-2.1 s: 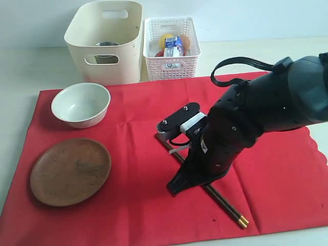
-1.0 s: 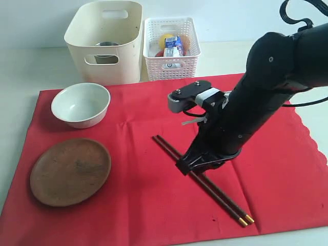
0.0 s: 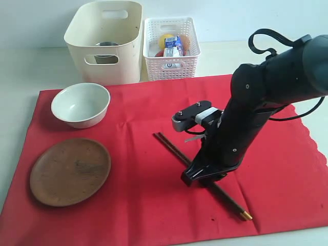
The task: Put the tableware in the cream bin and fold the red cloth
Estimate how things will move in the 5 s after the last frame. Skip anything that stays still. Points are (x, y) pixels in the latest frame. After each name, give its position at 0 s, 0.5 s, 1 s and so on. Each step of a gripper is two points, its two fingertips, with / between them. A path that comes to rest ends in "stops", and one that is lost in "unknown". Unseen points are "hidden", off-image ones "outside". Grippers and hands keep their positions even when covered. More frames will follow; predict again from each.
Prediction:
pair of dark gold-tipped chopsticks: (202, 176) (202, 174) (202, 170) (202, 170) (202, 170) (203, 169) (203, 168) (201, 170) (199, 171) (200, 163) (209, 169)
brown wooden plate: (71, 172) (71, 172) (71, 172) (71, 172) (71, 172) (71, 172) (71, 172) (71, 172) (71, 172) (72, 172) (80, 175)
robot's right gripper: (202, 185)/(208, 181) (204, 184)/(209, 180) (203, 179)/(208, 174) (200, 172)/(205, 167) (199, 173)/(205, 167) (198, 174)/(204, 169) (201, 159)/(201, 159) (190, 179)/(212, 164) (195, 176)/(198, 174) (195, 164)/(197, 162) (213, 176)/(215, 173)

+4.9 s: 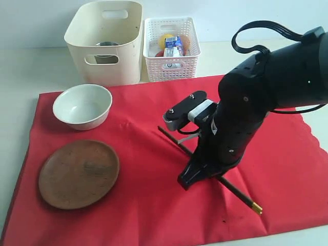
pair of dark gold-tipped chopsticks: (210, 170) (208, 167) (208, 174) (210, 178) (189, 135) (152, 61) (120, 4) (112, 14) (114, 29) (116, 38) (116, 39)
brown wooden plate: (79, 174) (85, 178) stops
robot's right gripper: (208, 174)/(211, 171) (205, 171)/(208, 168) (206, 182)/(208, 180) (207, 184)/(210, 182) (208, 172)/(210, 169) (156, 83)/(159, 81) outside outside (99, 11)/(120, 6) outside (134, 66)/(134, 66)

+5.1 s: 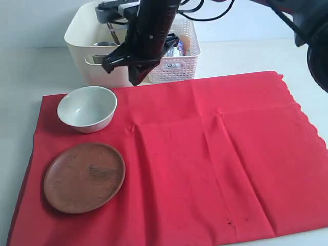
white bowl: (87, 109) (88, 110) (88, 111) (78, 85) (79, 18) (89, 20) (100, 35) stops
robot's right gripper: (133, 82)/(134, 81) (104, 88)/(123, 80) (105, 104)/(115, 100) (99, 73)/(102, 72) outside (121, 21)/(127, 22) (117, 8)/(136, 8) (143, 22)/(150, 20) (126, 76)/(126, 76) (126, 146)/(132, 142) (104, 163)/(127, 148)

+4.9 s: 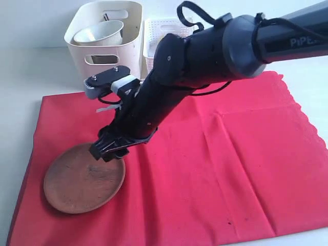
brown wooden plate: (85, 178) (72, 183) (71, 184) (69, 187) (62, 113) (59, 51) (76, 39) (93, 26) (99, 22) stops
robot's right gripper: (103, 158)/(126, 142) (98, 168)/(111, 160) (95, 161)/(112, 153) (99, 169)/(106, 167) (84, 129)/(88, 129) (101, 14)/(104, 16) outside/(126, 0) (123, 10)/(132, 16) (128, 5)/(136, 7) (191, 25)/(191, 25) (267, 47)/(267, 47)

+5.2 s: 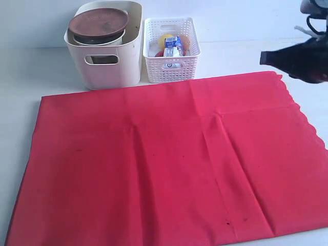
red scalloped cloth: (169, 163) (169, 163) (169, 163) (169, 163) (164, 164) (154, 164) (145, 165) (154, 164) (189, 162) (204, 164) (211, 163)
robot's left gripper: outside outside outside (54, 102)/(70, 102) (72, 123)/(102, 132) (74, 115)/(76, 115) (66, 84)/(67, 85) (138, 66)/(139, 68) (226, 95)/(227, 96) (272, 104)/(273, 105) (290, 108)/(297, 114)
robot's right gripper: (281, 61)/(281, 61) (313, 109)/(314, 109) (311, 107)/(312, 107) (306, 101)/(306, 101) (305, 105)/(305, 105) (305, 110)/(305, 110) (294, 123)/(295, 123) (251, 162)/(251, 162) (263, 153)/(263, 153) (297, 78)/(297, 78) (313, 67)/(313, 67)

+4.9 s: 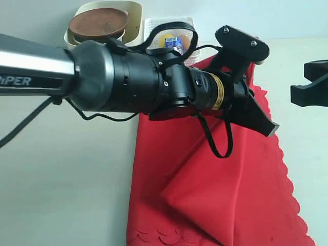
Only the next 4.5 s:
red scalloped cloth: (211, 162) (212, 166) (213, 166) (215, 166) (224, 168) (241, 171) (239, 170) (228, 167) (223, 167) (223, 167)
robot's left gripper: (296, 103)/(298, 105) (269, 92)/(315, 127) (220, 137)/(222, 139) (281, 160)/(283, 163) (240, 179)/(241, 181) (297, 214)/(298, 217) (220, 169)/(221, 171) (197, 144)/(198, 146) stops
robot's right gripper: (308, 67)/(308, 67) (319, 65)/(319, 65) (318, 65)/(319, 65) (319, 65)/(319, 65) (318, 65)/(319, 65) (314, 70)/(314, 70) (286, 114)/(287, 114) (248, 157)/(249, 157) (304, 168)/(304, 168) (220, 138)/(220, 138)

